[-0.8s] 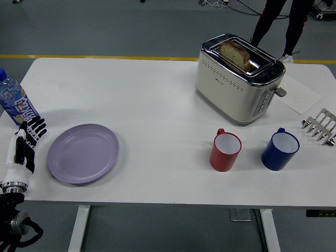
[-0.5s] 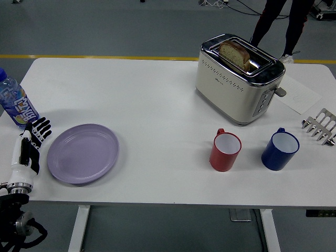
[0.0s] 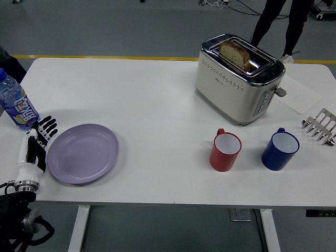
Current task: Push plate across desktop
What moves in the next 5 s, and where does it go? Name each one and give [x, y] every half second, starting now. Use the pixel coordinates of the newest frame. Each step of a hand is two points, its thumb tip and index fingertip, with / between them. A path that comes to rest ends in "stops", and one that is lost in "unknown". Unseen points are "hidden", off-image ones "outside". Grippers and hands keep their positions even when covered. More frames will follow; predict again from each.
purple plate: [83, 154] [89, 152] [101, 148] [118, 146] [133, 146] [135, 146] [141, 146] [147, 146] stops
black and white robot hand: [37, 122]/[50, 117] [45, 121]/[59, 115] [58, 118]/[71, 112] [76, 115]/[90, 111] [92, 113]/[106, 109] [96, 110]/[109, 107] [103, 110]/[117, 108] [111, 109]/[125, 108] [107, 102]/[121, 100] [90, 90]/[106, 87] [59, 88]/[76, 85]

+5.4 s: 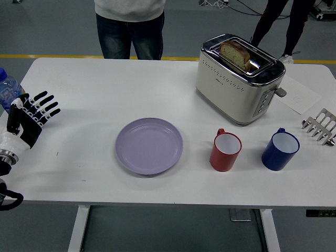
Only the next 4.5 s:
black and white robot hand: [28, 95]/[47, 92] [22, 100]/[41, 95] [21, 101]/[39, 97] [22, 101]/[40, 97] [25, 102]/[44, 98] [28, 104]/[47, 100] [30, 106]/[48, 102] [30, 106]/[49, 102] [32, 102]/[50, 98] [33, 99]/[51, 95]

